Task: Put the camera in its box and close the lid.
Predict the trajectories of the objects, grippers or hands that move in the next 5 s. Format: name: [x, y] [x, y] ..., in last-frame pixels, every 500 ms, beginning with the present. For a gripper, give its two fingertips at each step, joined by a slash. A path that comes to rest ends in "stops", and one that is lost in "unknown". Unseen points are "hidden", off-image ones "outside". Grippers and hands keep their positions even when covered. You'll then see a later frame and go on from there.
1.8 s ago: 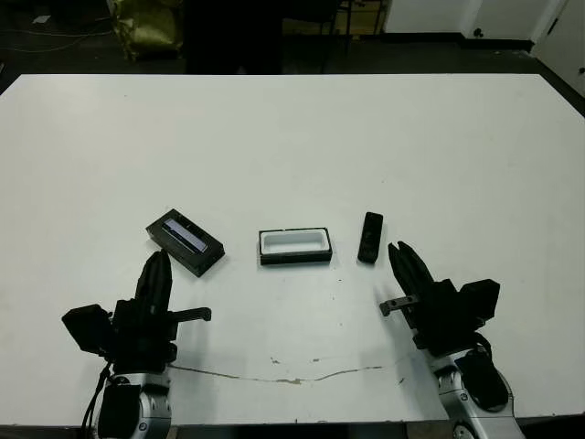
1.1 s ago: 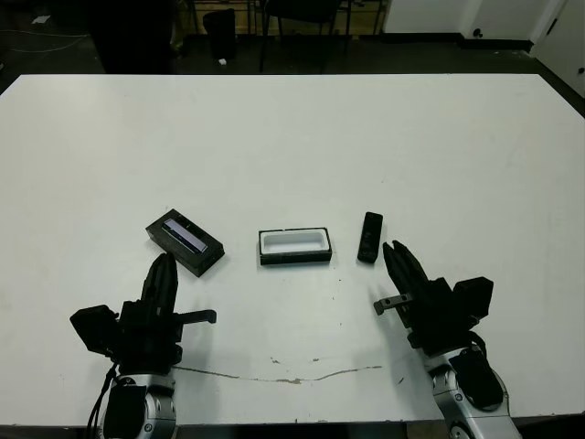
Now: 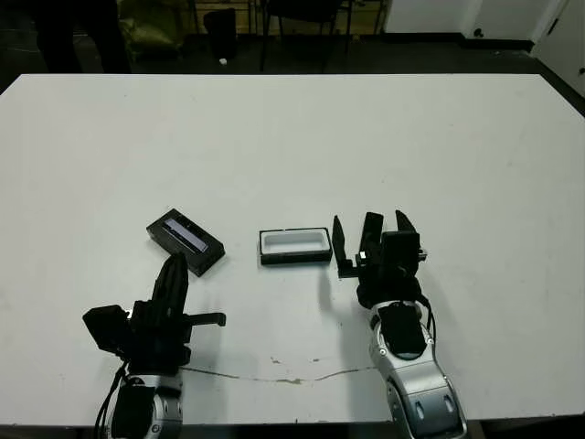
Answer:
small black camera: [370, 238] [370, 238] [370, 238] [370, 238] [370, 238] [367, 242] [363, 246] [360, 244] [358, 215] [356, 186] [335, 192]
right gripper: [335, 215]/[397, 209] [339, 223]/[410, 221] [344, 226]/[414, 229] [343, 228]/[410, 231] [351, 228]/[407, 230] [352, 235]/[397, 235] [353, 241]/[387, 240] [354, 242]/[377, 238] [354, 216]/[372, 204] [355, 191]/[368, 170] [332, 195]/[339, 173]

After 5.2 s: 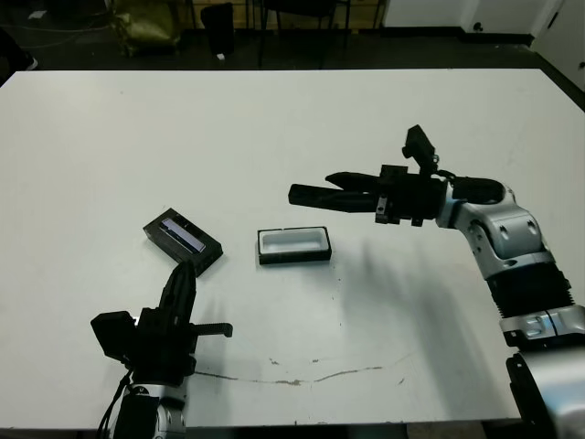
small black camera: [324, 198] [305, 207] [291, 223] [292, 229] [296, 230] [296, 234] [293, 240] stops
left gripper: [182, 262]/[190, 262] [182, 262]/[189, 262] [182, 263]/[189, 262] [180, 264]/[187, 262] [180, 265]/[188, 264] [181, 266]/[189, 265] [182, 267]/[190, 266] [183, 269]/[191, 267] [183, 269]/[191, 267] [184, 269]/[192, 267] [168, 254]/[177, 252]
right gripper: [320, 199]/[325, 177] [301, 207]/[303, 186] [287, 224]/[285, 203] [287, 230]/[285, 209] [292, 230]/[290, 210] [292, 236]/[290, 216] [289, 243]/[288, 223] [286, 246]/[285, 225] [283, 254]/[280, 213] [286, 231]/[295, 177] [316, 203]/[339, 161]

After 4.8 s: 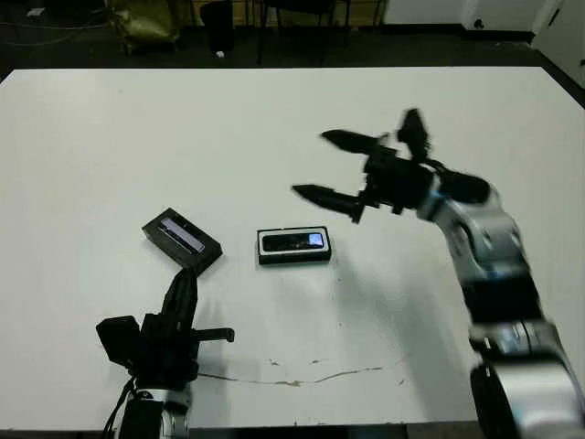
black box lid: [183, 242] [184, 242] [185, 242] [185, 242] [185, 242] [185, 242] [185, 242] [180, 246] [176, 250] [171, 255] [167, 259]
left gripper: [185, 269]/[193, 267] [144, 232]/[153, 230] [112, 168]/[121, 171] [138, 134]/[144, 142] [188, 166]/[189, 172] [186, 187]/[184, 193] [179, 200]/[175, 207] [172, 215]/[168, 220] [166, 223]/[162, 228] [161, 229]/[156, 234] [155, 235]/[149, 239]
right gripper: [292, 187]/[320, 134] [352, 225]/[367, 202] [388, 247]/[396, 241] [394, 247]/[403, 242] [402, 250]/[411, 244] [412, 250]/[422, 245] [419, 244]/[430, 240] [420, 243]/[431, 239] [419, 241]/[430, 237] [417, 239]/[428, 235] [414, 237]/[425, 233]

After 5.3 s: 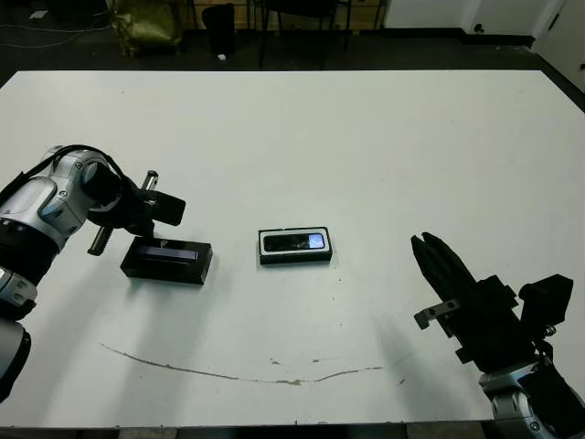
black box lid: [166, 261] [165, 264] [171, 280] [177, 294] [179, 298] [179, 299] [180, 301] [188, 307] stops
left gripper: [150, 237]/[144, 241] [136, 241]/[132, 245] [153, 257]/[148, 264] [160, 275]/[154, 282] [152, 287]/[146, 294] [148, 295]/[143, 301] [149, 301]/[144, 307] [155, 318]/[150, 325] [117, 273]/[112, 279] [113, 215]/[112, 223] [91, 150]/[120, 167]
right gripper: [412, 236]/[423, 232] [410, 233]/[421, 230] [408, 232]/[419, 228] [406, 230]/[417, 226] [406, 228]/[416, 224] [406, 227]/[416, 223] [405, 227]/[415, 223] [403, 229]/[413, 225] stops

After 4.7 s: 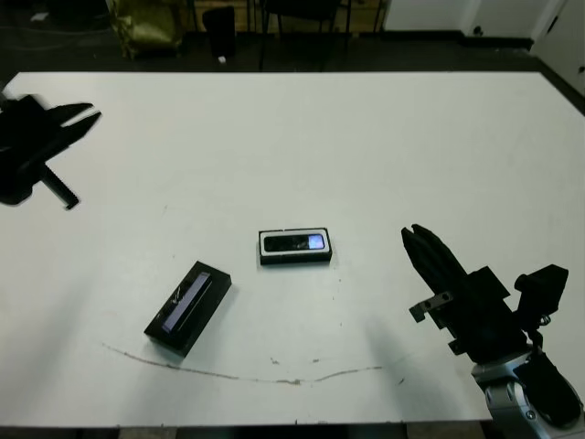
left gripper: [93, 104]/[101, 112] [90, 180]/[132, 204] [128, 242]/[211, 280] [136, 262]/[214, 296] [145, 281]/[217, 312] [150, 292]/[219, 322] [151, 292]/[219, 321] [153, 297]/[219, 326] [154, 301]/[218, 328] [154, 303]/[218, 326] [162, 312]/[207, 332]
right gripper: [402, 229]/[412, 224] [400, 232]/[410, 229] [393, 240]/[402, 236] [390, 242]/[399, 238] [386, 244]/[395, 240] [385, 245]/[394, 241] [387, 244]/[396, 241] [389, 243]/[398, 239] [394, 246]/[403, 242] stops

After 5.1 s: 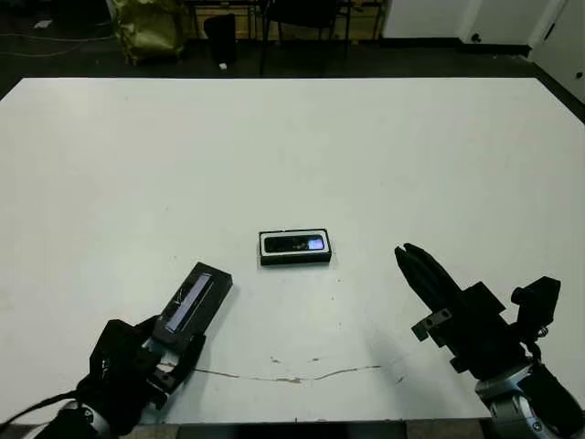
black box lid: [191, 308] [192, 313] [170, 250] [190, 191] [230, 187] [253, 203] [275, 203] [294, 203] [307, 222] [314, 231] [309, 234]
left gripper: [164, 315]/[204, 334] [164, 315]/[203, 340] [136, 259]/[181, 283] [153, 188]/[190, 228] [197, 173]/[221, 218] [221, 187]/[241, 229] [245, 188]/[261, 228] [264, 187]/[276, 226] [281, 200]/[284, 239] [290, 208]/[293, 248] [286, 209]/[288, 250]
right gripper: [395, 248]/[404, 243] [394, 250]/[403, 245] [395, 254]/[404, 250] [391, 255]/[400, 249] [391, 253]/[400, 249] [395, 255]/[404, 251] [398, 257]/[407, 253] [397, 259]/[406, 255] [397, 264]/[405, 259] stops

